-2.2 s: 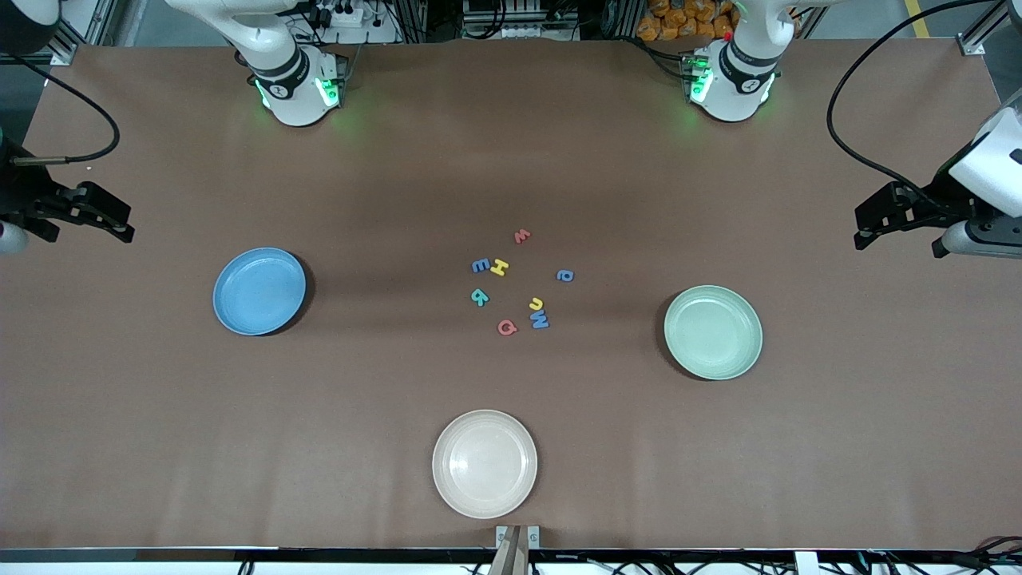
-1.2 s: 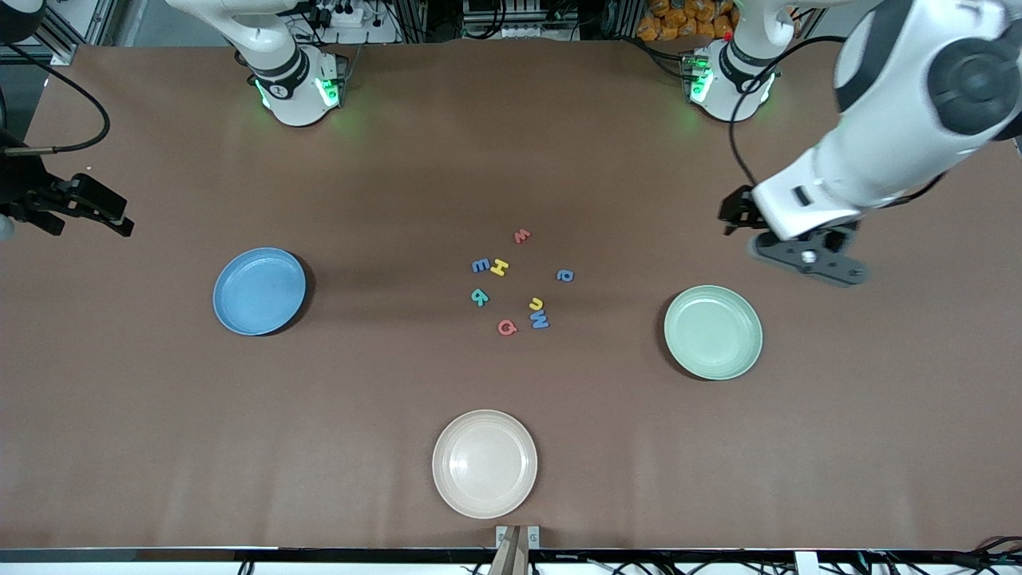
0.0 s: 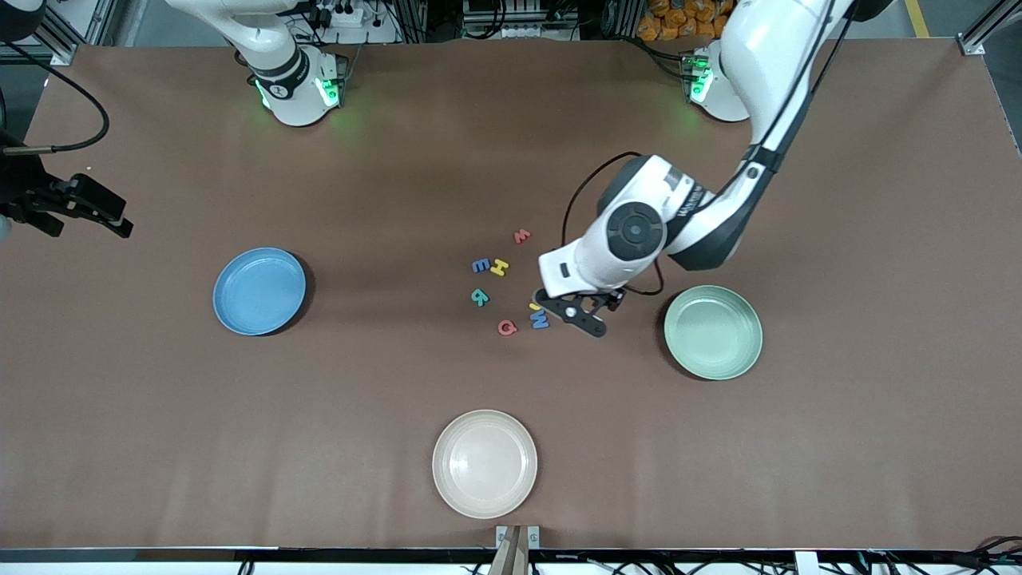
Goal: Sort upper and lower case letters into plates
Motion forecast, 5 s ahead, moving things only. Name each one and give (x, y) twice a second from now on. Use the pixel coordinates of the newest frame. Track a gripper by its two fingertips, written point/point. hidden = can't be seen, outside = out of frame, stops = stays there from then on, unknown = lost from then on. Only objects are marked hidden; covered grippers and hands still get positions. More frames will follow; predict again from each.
robot's left gripper: (551, 279)/(592, 302) (529, 283)/(569, 303) (497, 275)/(539, 284) (487, 275)/(528, 270) (496, 287)/(523, 259) (501, 287)/(522, 254) (502, 286)/(521, 253) (499, 289)/(516, 254) (497, 291)/(511, 256) stops

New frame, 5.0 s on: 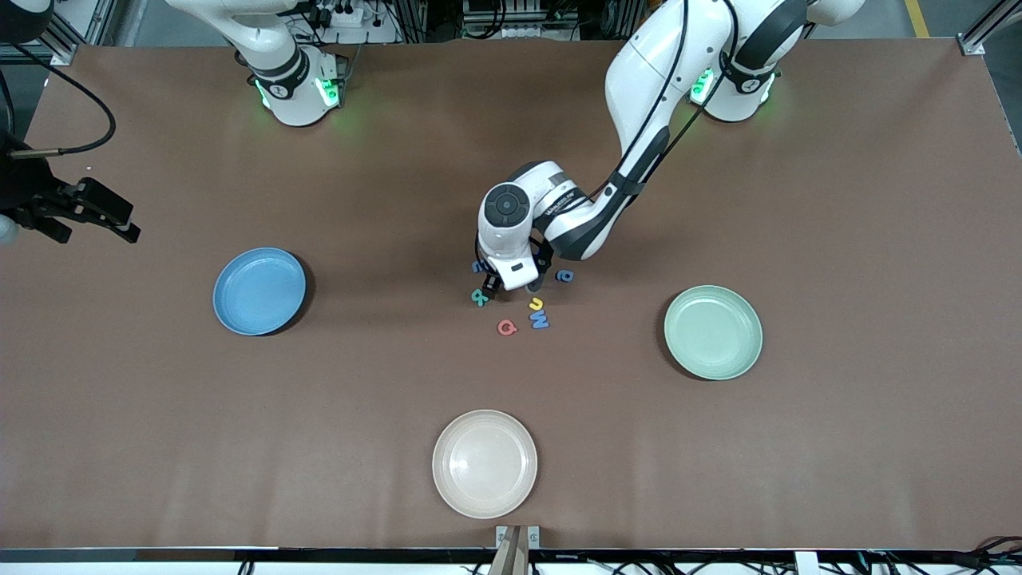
robot's left gripper: (493, 289)/(505, 258) (494, 285)/(500, 267) (496, 285)/(501, 273) (525, 289)/(533, 277) (574, 268)/(588, 260) (639, 267)/(655, 269) (674, 296)/(688, 304) (705, 310)/(717, 321) (691, 300)/(718, 325) (628, 282)/(669, 297) (561, 274)/(601, 262)
robot's right gripper: (72, 238)/(135, 237) (72, 238)/(135, 237) (75, 238)/(138, 237) (84, 240)/(147, 238) (111, 256)/(171, 254) (186, 253)/(244, 251) (295, 234)/(349, 235) (390, 235)/(436, 229) (441, 239)/(483, 234) (449, 249)/(489, 244) (458, 264)/(496, 260)

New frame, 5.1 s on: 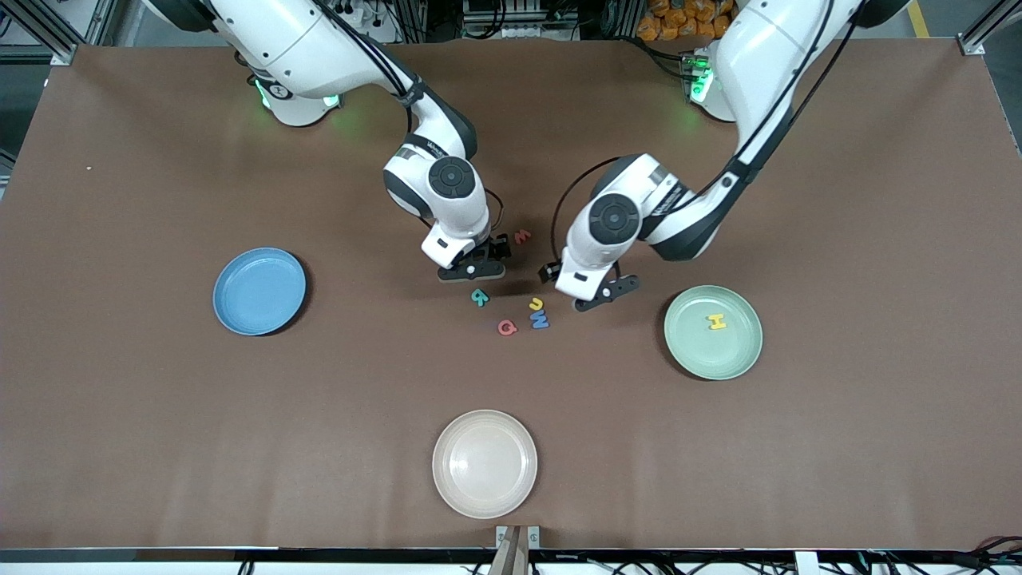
robot's left gripper: (551, 278)/(589, 261) (545, 291)/(580, 270) (549, 292)/(585, 273) (549, 292)/(586, 273) (540, 288)/(576, 267) (514, 288)/(550, 268) (483, 302)/(517, 284) (470, 310)/(501, 285) (458, 322)/(479, 291) stops
robot's right gripper: (457, 266)/(495, 262) (464, 268)/(497, 264) (465, 271)/(492, 267) (469, 272)/(486, 270) (461, 282)/(478, 280) (415, 298)/(434, 298) (298, 302)/(318, 300) (235, 295)/(254, 291) (225, 291)/(258, 286) (169, 268)/(221, 262) (121, 257)/(181, 251)

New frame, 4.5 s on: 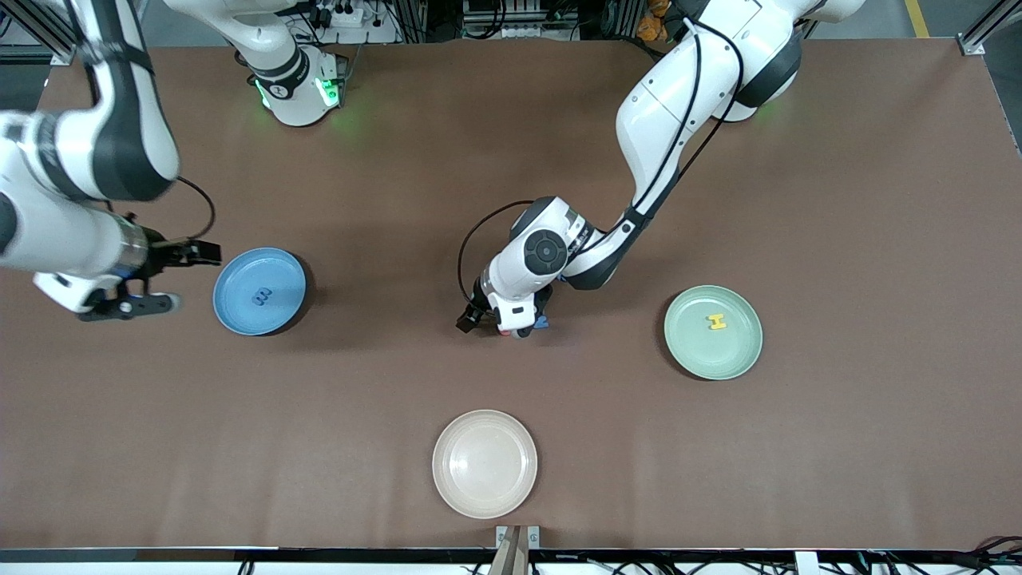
robot's left gripper: (461, 322)/(481, 290) (463, 319)/(481, 290) (467, 312)/(481, 289) (469, 306)/(476, 295) (497, 308)/(504, 296) (541, 297)/(551, 287) (658, 288)/(671, 282) (694, 281)/(707, 277) (683, 282)/(714, 275) (634, 283)/(675, 271) (554, 285)/(590, 263)
robot's right gripper: (164, 267)/(216, 260) (119, 256)/(179, 249) (104, 259)/(167, 252) (113, 260)/(173, 253) (118, 261)/(179, 253) (132, 261)/(192, 251) (141, 261)/(201, 250) (141, 261)/(202, 250) (141, 263)/(201, 251) (144, 264)/(204, 252) (214, 272)/(272, 253)

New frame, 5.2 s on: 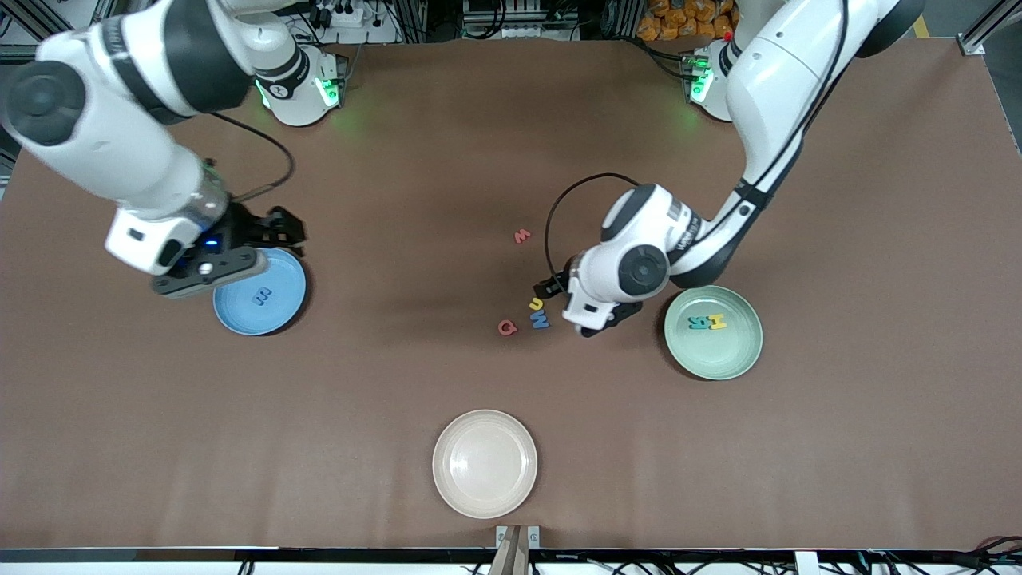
robot's left gripper: (542, 287)/(580, 269) (524, 302)/(567, 307) (574, 329)/(612, 353) (584, 333)/(620, 360) (584, 333)/(620, 360) (589, 335)/(626, 361) stops
robot's right gripper: (244, 270)/(300, 252) (316, 258)/(369, 247) (321, 258)/(374, 249) (396, 238)/(447, 225) (481, 235)/(523, 215) (501, 238)/(534, 220) (506, 232)/(536, 215) (510, 238)/(537, 223) (506, 241)/(531, 228) (509, 242)/(529, 231) (509, 250)/(523, 243)

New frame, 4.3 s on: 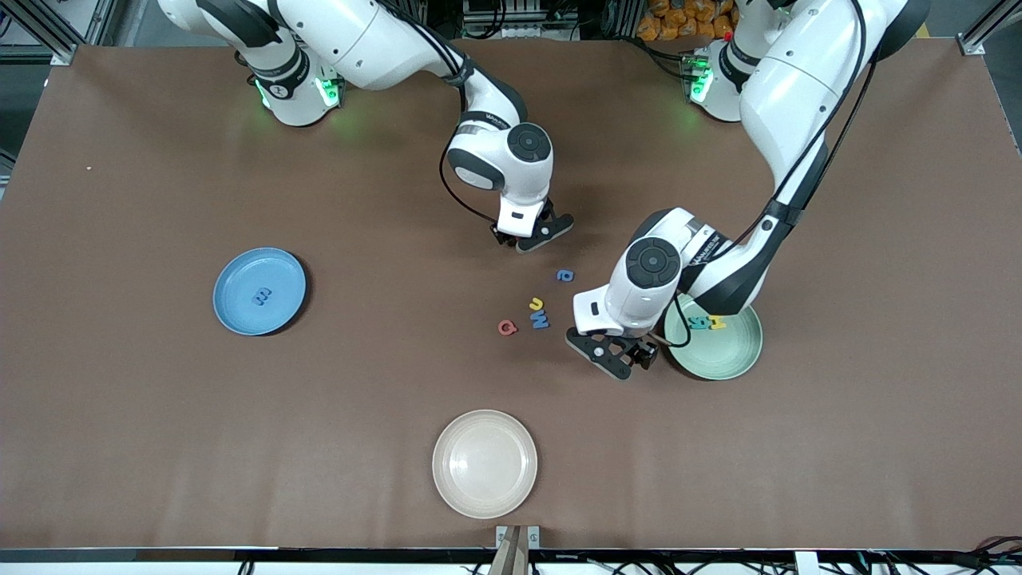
robot's left gripper: (594, 335)/(631, 362) (594, 335)/(631, 362) (594, 335)/(631, 362) (594, 335)/(631, 361) (593, 334)/(630, 361) (564, 328)/(599, 354) (524, 325)/(560, 348) (502, 326)/(538, 348) (491, 325)/(528, 342) stops
robot's right gripper: (507, 242)/(529, 230) (513, 241)/(527, 233) (497, 263)/(512, 257) (411, 282)/(430, 277) (283, 281)/(302, 279) (252, 274)/(270, 275) (261, 267)/(279, 268) (233, 276)/(276, 278) (181, 271)/(230, 274) (137, 253)/(191, 257) (123, 254)/(178, 257)

